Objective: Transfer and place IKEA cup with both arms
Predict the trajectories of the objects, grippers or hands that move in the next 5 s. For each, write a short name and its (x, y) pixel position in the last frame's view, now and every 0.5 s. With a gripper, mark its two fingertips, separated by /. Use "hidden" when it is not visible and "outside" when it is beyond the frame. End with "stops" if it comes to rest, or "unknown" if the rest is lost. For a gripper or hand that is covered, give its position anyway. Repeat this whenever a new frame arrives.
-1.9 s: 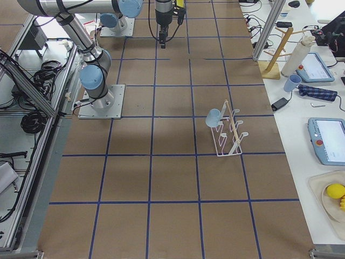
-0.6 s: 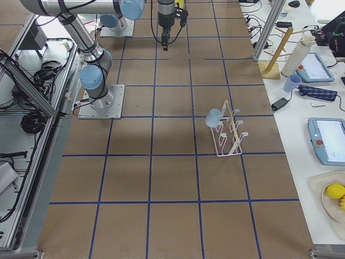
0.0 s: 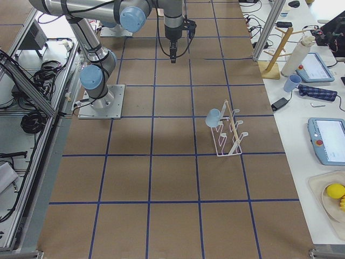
light blue cup: (213, 118) (213, 118) (213, 118) (213, 118) (213, 118) (213, 118) (213, 118) (213, 118) (214, 117) (215, 116) (214, 111)
robot's right gripper: (177, 54)/(176, 66) (191, 73)/(195, 86) (203, 91)/(209, 103) (209, 101)/(216, 113) (211, 104)/(218, 117) (210, 107)/(218, 119) (210, 109)/(217, 121) (210, 110)/(217, 121) (212, 111)/(217, 120) (215, 111)/(220, 119) (212, 104)/(218, 112)

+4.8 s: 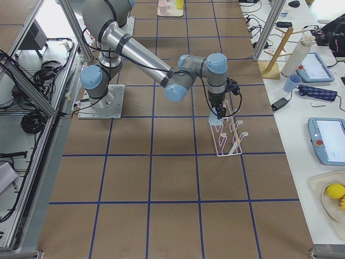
light blue cup: (216, 116) (211, 102) (199, 72) (186, 40) hidden hidden hidden hidden hidden hidden hidden
robot's left gripper: outside outside outside outside (171, 2)/outside (172, 1)/outside (171, 5)/outside (170, 5)/outside (173, 3)/outside stops
robot's right gripper: (214, 108)/(219, 116) (208, 93)/(213, 101) (199, 62)/(201, 70) (188, 34)/(187, 42) (179, 8)/(177, 19) outside/(177, 7) outside/(175, 1) stops

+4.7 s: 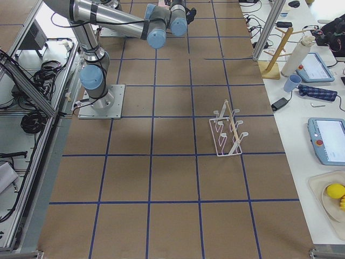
robot's left gripper: (171, 5)/outside (173, 3)/outside (173, 3)/outside (174, 1)/outside outside outside (170, 2)/(170, 1) (164, 12)/(164, 11) (166, 10)/(166, 10) (171, 5)/(171, 5) (178, 3)/(178, 3)
robot's right gripper: outside outside outside/(174, 0) outside/(174, 0) outside/(174, 0) outside/(174, 3) (195, 0)/(185, 14) (191, 22)/(181, 37) (180, 35)/(172, 48) (171, 37)/(166, 48) (169, 39)/(165, 49)

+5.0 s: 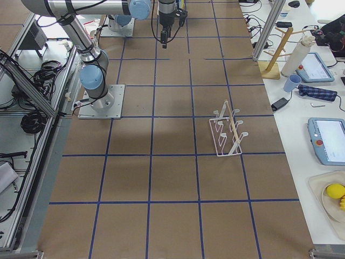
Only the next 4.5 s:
robot's left gripper: (178, 3)/(178, 3) (178, 6)/(178, 6) (178, 6)/(178, 6) (178, 6)/(178, 6) (178, 7)/(178, 7) (180, 5)/(178, 7) outside/(179, 2) outside/(183, 1) outside outside

